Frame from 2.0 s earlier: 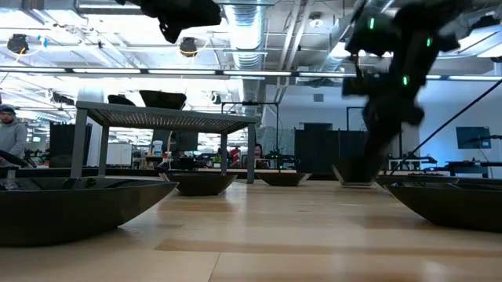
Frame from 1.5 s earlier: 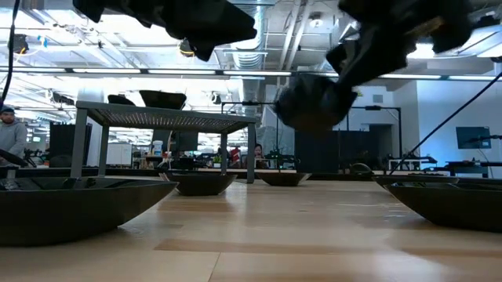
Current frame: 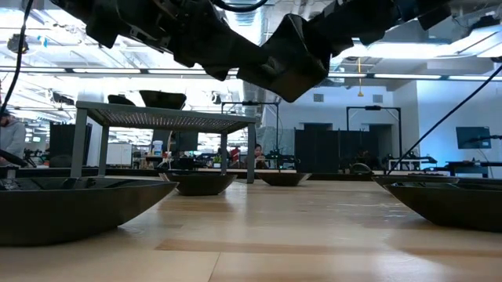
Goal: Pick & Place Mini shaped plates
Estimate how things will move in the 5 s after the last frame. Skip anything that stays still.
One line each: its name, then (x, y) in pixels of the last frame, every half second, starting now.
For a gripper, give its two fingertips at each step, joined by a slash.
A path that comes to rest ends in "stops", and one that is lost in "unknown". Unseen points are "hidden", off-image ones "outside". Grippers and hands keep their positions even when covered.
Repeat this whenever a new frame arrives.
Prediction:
black square bowl: (291, 60) (283, 56) (227, 31) (166, 92) (167, 100) stops
robot's left gripper: (264, 59)/(264, 59) (269, 48)/(268, 48) (226, 24)/(226, 24) (166, 84)/(166, 84) (172, 84)/(173, 84) (224, 16)/(224, 10) (245, 36)/(243, 30) (247, 52)/(246, 46) (248, 42)/(247, 36) stops
robot's right gripper: (316, 28)/(310, 33) (312, 1)/(304, 7) (387, 1)/(375, 6) (388, 8)/(380, 14) (384, 11)/(375, 18) (363, 16)/(355, 22) (366, 34)/(358, 42) (416, 30)/(402, 42) outside outside outside

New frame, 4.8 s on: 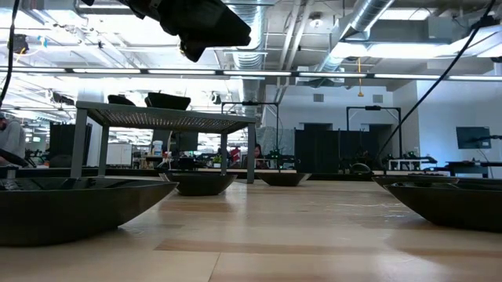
black square bowl: hidden hidden (450, 39) (342, 53) (315, 61) (310, 64) (289, 54) (235, 34) (177, 69) (167, 87) (167, 96)
robot's left gripper: (248, 40)/(248, 33) (251, 35)/(250, 27) outside (307, 15)/outside (305, 37)/(301, 27) (303, 40)/(303, 39) (301, 37)/(300, 36) outside (185, 62)/(185, 62) (176, 84)/(177, 84) (184, 77)/(187, 77)
robot's right gripper: outside outside outside (406, 51)/(406, 51) (360, 71)/(359, 71) (359, 69)/(350, 73) (367, 13)/(355, 21) outside (377, 6)/(371, 10) (375, 15)/(369, 19) (375, 14)/(369, 18)

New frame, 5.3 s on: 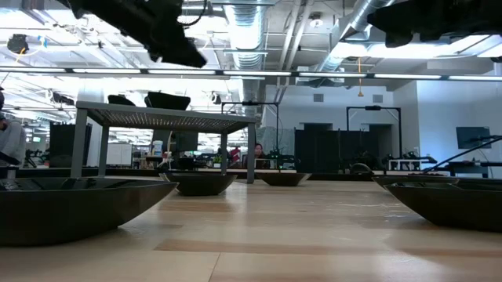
black oval plate: (198, 183) (198, 183) (198, 183) (200, 183) (202, 182) (204, 182) (264, 130) (246, 74) (220, 98) (216, 108) (217, 111)
robot's left gripper: (202, 66)/(205, 64) (220, 94)/(220, 88) (219, 124)/(222, 116) (212, 166)/(215, 163) (208, 177)/(211, 175) (195, 188)/(196, 188) (263, 115)/(263, 115) (253, 64)/(253, 64) (227, 90)/(227, 90) (223, 101)/(224, 101) (237, 75)/(241, 73)

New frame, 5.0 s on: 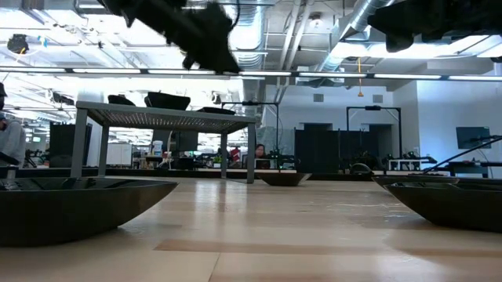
black oval plate: (67, 210) (67, 210) (67, 210) (67, 210) (81, 197) (104, 176) (140, 149) (179, 120) (218, 92) (214, 102) (213, 110)
robot's left gripper: (237, 75)/(241, 73) outside (53, 90)/outside outside outside (8, 170)/(5, 170) (226, 28)/(226, 28) (229, 63)/(229, 63) (223, 83)/(223, 83) (217, 93)/(218, 93) (237, 68)/(241, 67)

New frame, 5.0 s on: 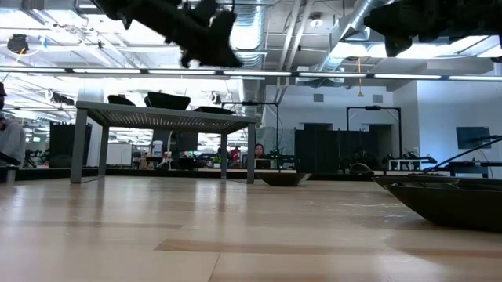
black oval plate: (282, 179) (282, 179) (282, 179) (281, 178) (280, 160) (280, 83) (230, 69) (215, 94) (214, 103) (213, 110) (213, 110)
robot's left gripper: (237, 68)/(241, 67) (289, 71)/(292, 69) (280, 155)/(287, 160) (276, 169)/(280, 173) (283, 172)/(283, 172) (291, 50)/(291, 50) (235, 60)/(235, 60) (223, 85)/(224, 85) (222, 90)/(223, 90) (230, 87)/(235, 87) (296, 47)/(298, 42)

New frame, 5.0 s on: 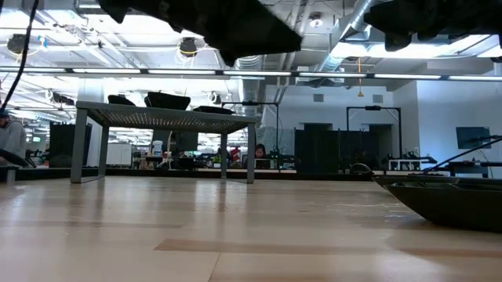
black oval plate: (461, 206) (461, 206) (453, 199) (442, 190) (407, 154) (310, 65) (245, 83) (220, 97) (213, 104) (209, 109) (209, 109)
robot's left gripper: (296, 47)/(298, 42) (411, 78)/(421, 57) (428, 167)/(439, 162) (407, 196)/(413, 198) (431, 148)/(432, 148) (303, 54)/(303, 53) (244, 74)/(244, 74) (219, 93)/(219, 94) (213, 100)/(215, 101) (274, 39)/(276, 36) (344, 70)/(350, 65)
robot's right gripper: (370, 12)/(365, 17) (370, 8)/(365, 13) (370, 7)/(365, 12) (370, 7)/(365, 12) (370, 7)/(365, 12) (370, 8)/(365, 14) (371, 13)/(365, 19) (371, 18)/(366, 24) (371, 18)/(366, 24) (369, 17)/(364, 22) (367, 25)/(362, 30)

